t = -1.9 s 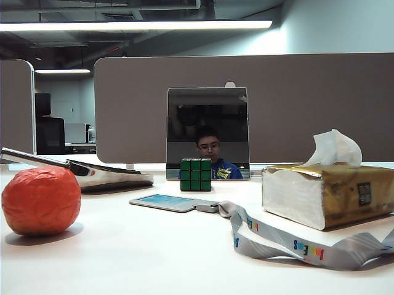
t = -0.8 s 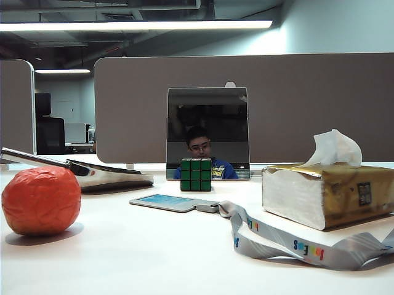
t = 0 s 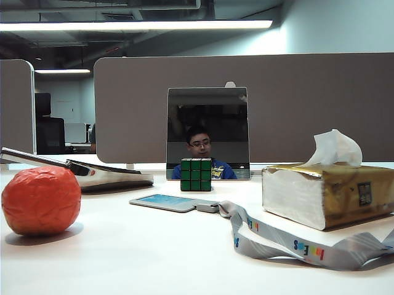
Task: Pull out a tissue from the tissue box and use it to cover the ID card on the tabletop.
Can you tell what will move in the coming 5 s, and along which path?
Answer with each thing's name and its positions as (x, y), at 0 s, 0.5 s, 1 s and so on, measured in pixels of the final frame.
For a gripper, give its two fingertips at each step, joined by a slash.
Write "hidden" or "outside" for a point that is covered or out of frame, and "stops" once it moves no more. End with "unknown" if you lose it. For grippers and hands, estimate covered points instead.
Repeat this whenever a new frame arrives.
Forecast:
white tissue: (336, 151) (336, 151) (336, 151) (336, 151) (336, 151) (336, 151) (335, 151) (333, 152) (327, 154) (343, 143) (346, 146)
robot's right gripper: outside outside outside outside outside outside (328, 108)/(358, 109) (326, 128)/(357, 127) (326, 139)/(351, 139) (323, 110)/(324, 110) (315, 86)/(342, 92)

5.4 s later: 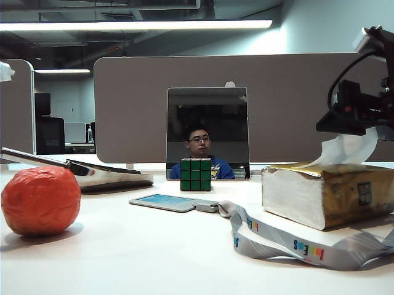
white tissue: (347, 149) (341, 149) (327, 123) (257, 74) (193, 154) (178, 189) (167, 205) (165, 208) stops
gold and white tissue pack: (329, 194) (323, 192) (311, 188) (308, 189) stops
robot's right gripper: (321, 125)/(351, 130) (327, 153)/(360, 160) (318, 95)/(318, 95) (313, 40)/(313, 40) (174, 120)/(175, 121) (189, 161)/(189, 161) (194, 167)/(195, 167) (199, 30)/(199, 31) (273, 4)/(273, 4) outside outside

